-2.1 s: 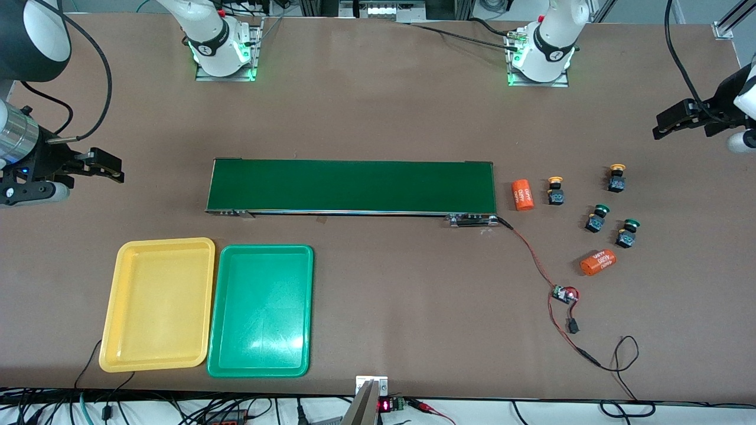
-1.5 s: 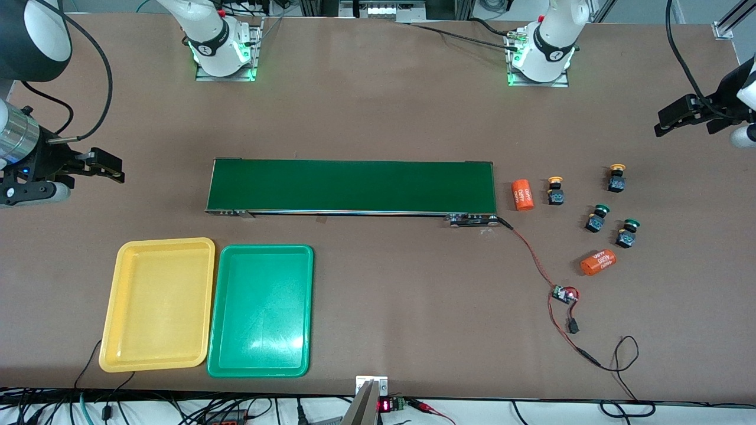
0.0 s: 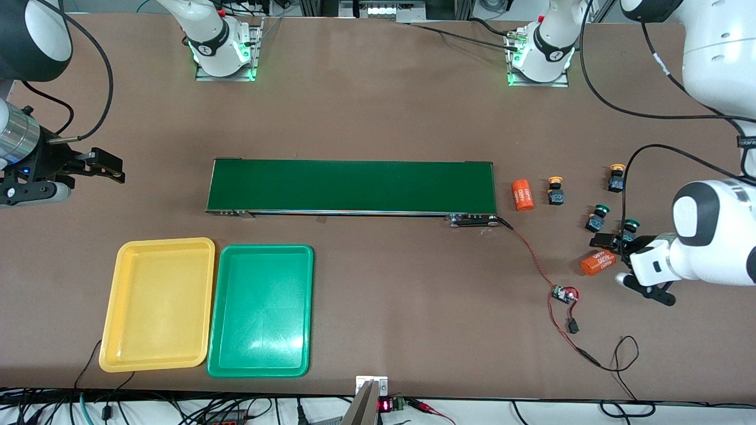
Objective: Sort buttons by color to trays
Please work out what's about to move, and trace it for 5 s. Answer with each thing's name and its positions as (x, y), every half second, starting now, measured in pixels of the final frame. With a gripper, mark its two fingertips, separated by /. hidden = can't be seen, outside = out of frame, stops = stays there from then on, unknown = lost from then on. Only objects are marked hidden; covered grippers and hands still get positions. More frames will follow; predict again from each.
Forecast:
orange cylinder: (599, 262) (599, 262) (599, 262) (598, 262) (597, 261) (598, 261) (570, 242) (535, 214) (506, 197) (480, 185) (474, 184)
robot's left gripper: (592, 243)/(621, 257) (593, 253)/(616, 277) (591, 249)/(611, 274) (592, 246)/(611, 270) (590, 247)/(608, 269) (594, 252)/(604, 265) (568, 231)/(574, 248) (539, 205)/(542, 222) (502, 186)/(503, 203) (478, 171)/(477, 188) (482, 173)/(481, 195)

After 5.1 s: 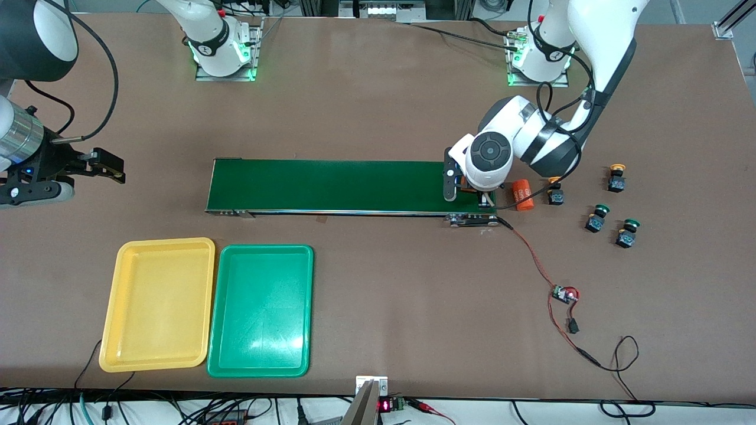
orange cylinder: (475, 185) (469, 185) (462, 188) (455, 188) (447, 188) (439, 188) (432, 188) (424, 187) (417, 186) (410, 184) (403, 184)
orange cylinder: (522, 195) (522, 195) hidden hidden (522, 195) (522, 195) (522, 195) (518, 195) (499, 196) (480, 197) (471, 193)
robot's left gripper: (482, 173)/(482, 199) (502, 184)/(506, 217) (510, 185)/(528, 213) (539, 199)/(565, 221) (541, 208)/(570, 223) (517, 205)/(548, 209) (511, 194)/(540, 197) (512, 195)/(528, 198) (505, 196)/(516, 209) (480, 190)/(482, 207) (473, 188)/(473, 204)

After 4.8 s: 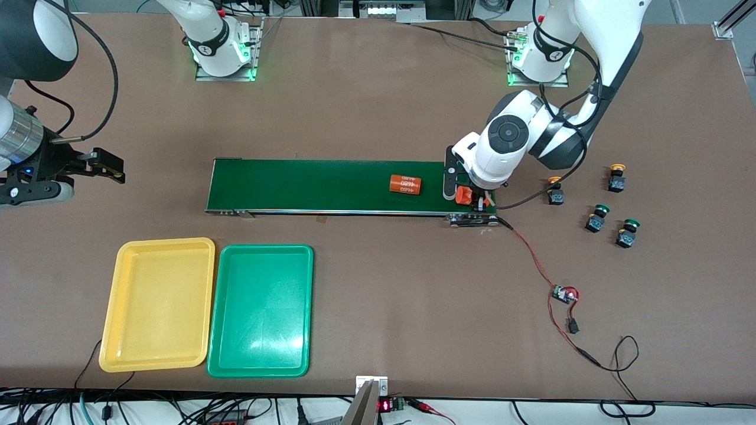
orange cylinder: (405, 184) (398, 184) (390, 184) (383, 184) (375, 184) (367, 184) (360, 184) (352, 183) (343, 183) (336, 183) (328, 183)
orange cylinder: (470, 195) (470, 191) (464, 187) (457, 183) (449, 181) (441, 182) (434, 182) (426, 182) (418, 182) (410, 182) (403, 182)
yellow-capped push button: (555, 190) (555, 190) (555, 190) (555, 190) (555, 190) (555, 190) (555, 190) (555, 190) (552, 190) (550, 192) (522, 190)
robot's left gripper: (474, 189)/(473, 205) (476, 184)/(475, 200) (471, 174)/(472, 198) (514, 185)/(524, 217) (563, 201)/(589, 223) (554, 204)/(585, 210) (541, 196)/(570, 196) (539, 192)/(566, 192) (544, 192)/(556, 192) (552, 197)/(565, 198) (512, 190)/(525, 193)

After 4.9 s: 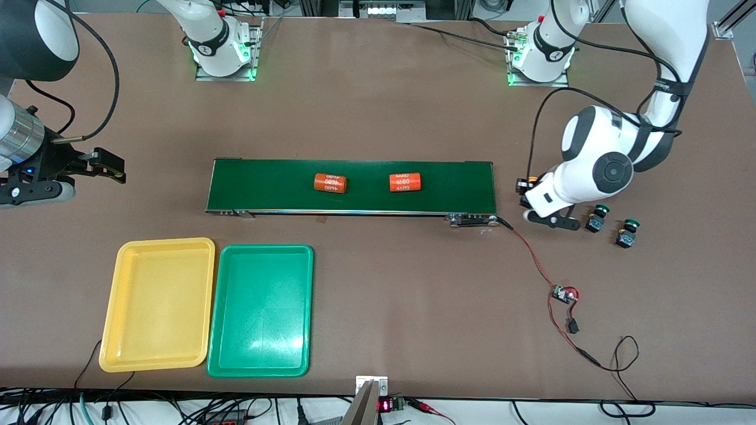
orange cylinder: (330, 183) (322, 183) (314, 183) (307, 183) (299, 183) (291, 183) (284, 182) (276, 182) (269, 182) (262, 182) (256, 182)
orange cylinder: (405, 182) (397, 182) (390, 182) (381, 182) (374, 182) (366, 182) (358, 182) (351, 182) (344, 182) (337, 181) (330, 181)
yellow-capped push button: (530, 190) (492, 189) (476, 188) (471, 190) (465, 190) (457, 190) (449, 190) (442, 190) (435, 190) (428, 190) (421, 190)
robot's left gripper: (520, 192)/(534, 194) (483, 190)/(496, 192) (469, 189)/(482, 191) (461, 191)/(484, 195) (544, 211)/(574, 206) (587, 219)/(619, 217) (584, 216)/(615, 220) (580, 216)/(610, 221) (583, 221)/(604, 228) (590, 222)/(602, 227) (590, 214)/(603, 221)

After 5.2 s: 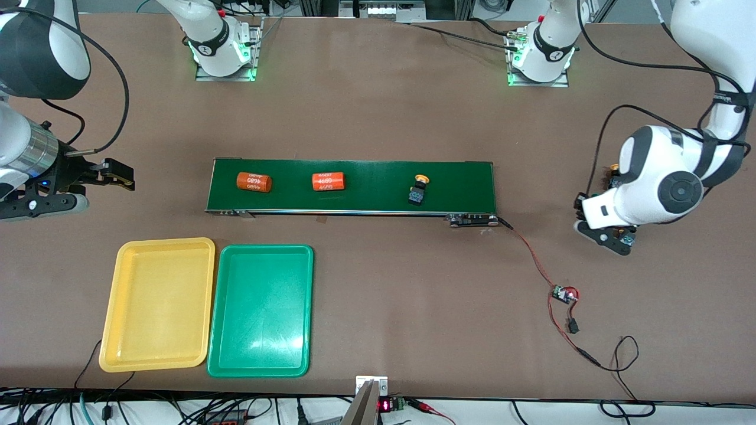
orange cylinder: (254, 182) (247, 182) (240, 182) (233, 182) (226, 182) (218, 182) (210, 185) (195, 186) (183, 185) stops
orange cylinder: (328, 181) (320, 181) (314, 181) (307, 181) (300, 181) (293, 181) (285, 181) (279, 181) (272, 181) (265, 181) (258, 181)
yellow-capped push button: (418, 190) (411, 189) (405, 189) (398, 189) (390, 189) (383, 189) (376, 189) (369, 189) (362, 189) (355, 189) (348, 189)
green-capped push button: (586, 207) (541, 197) (498, 184) (483, 185) (475, 185) (473, 186) (468, 188) (462, 189) (455, 189) (448, 189) (442, 189)
robot's left gripper: (578, 212)/(591, 219) (532, 204)/(545, 209) (487, 192)/(500, 195) (475, 195)/(488, 197) (467, 191)/(480, 193) (465, 195)/(478, 197) (461, 199)/(487, 203) (547, 218)/(577, 221) (581, 218)/(609, 226) (610, 227)/(642, 243) (620, 233)/(649, 252)
robot's right gripper: (86, 192)/(131, 187) (86, 192)/(131, 187) (86, 192)/(131, 187) (86, 192)/(131, 187) (86, 192)/(131, 187) (96, 194)/(141, 187) (128, 196)/(169, 188) (189, 160)/(224, 158) (230, 152)/(264, 149) (236, 160)/(270, 158) (242, 166)/(275, 164)

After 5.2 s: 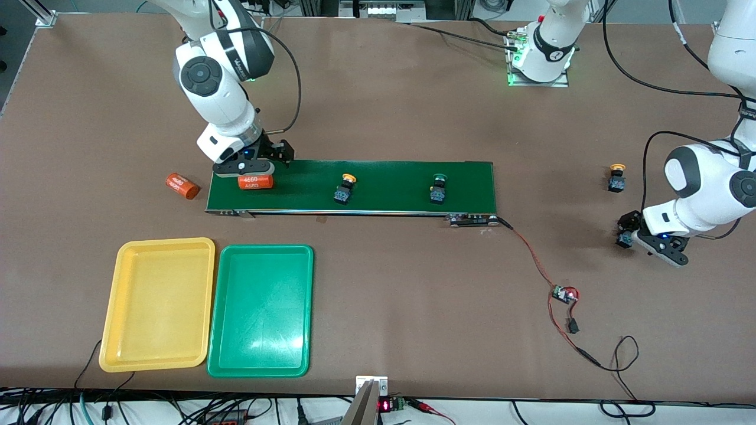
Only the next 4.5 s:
orange cylinder: (255, 181) (248, 180) (241, 179) (234, 179) (227, 179) (220, 179) (212, 179) (203, 183) (198, 187) (198, 187)
yellow-capped push button: (345, 189) (338, 189) (331, 189) (324, 189) (317, 188) (310, 188) (303, 188) (298, 188) (286, 191) (211, 224)
green-capped push button: (438, 189) (430, 189) (424, 189) (417, 189) (410, 189) (403, 189) (396, 189) (389, 189) (382, 189) (375, 188)
green-capped push button: (627, 233) (627, 233) (626, 232) (621, 226) (575, 213) (502, 195) (470, 184) (463, 184) (460, 185) (455, 185)
robot's left gripper: (620, 233)/(649, 252) (617, 232)/(644, 251) (614, 233)/(636, 248) (614, 230)/(625, 238) (576, 220)/(589, 228) (488, 198)/(502, 202) (463, 187)/(476, 189) (458, 191)/(471, 193) (452, 190)/(475, 194) (506, 196)/(538, 196)
robot's right gripper: (252, 167)/(285, 165) (262, 167)/(294, 167) (262, 168)/(294, 167) (274, 171)/(305, 173) (277, 180)/(308, 187) (280, 187)/(310, 195) (281, 189)/(311, 198) (284, 193)/(309, 201) (275, 200)/(289, 204) (206, 237)/(223, 236)

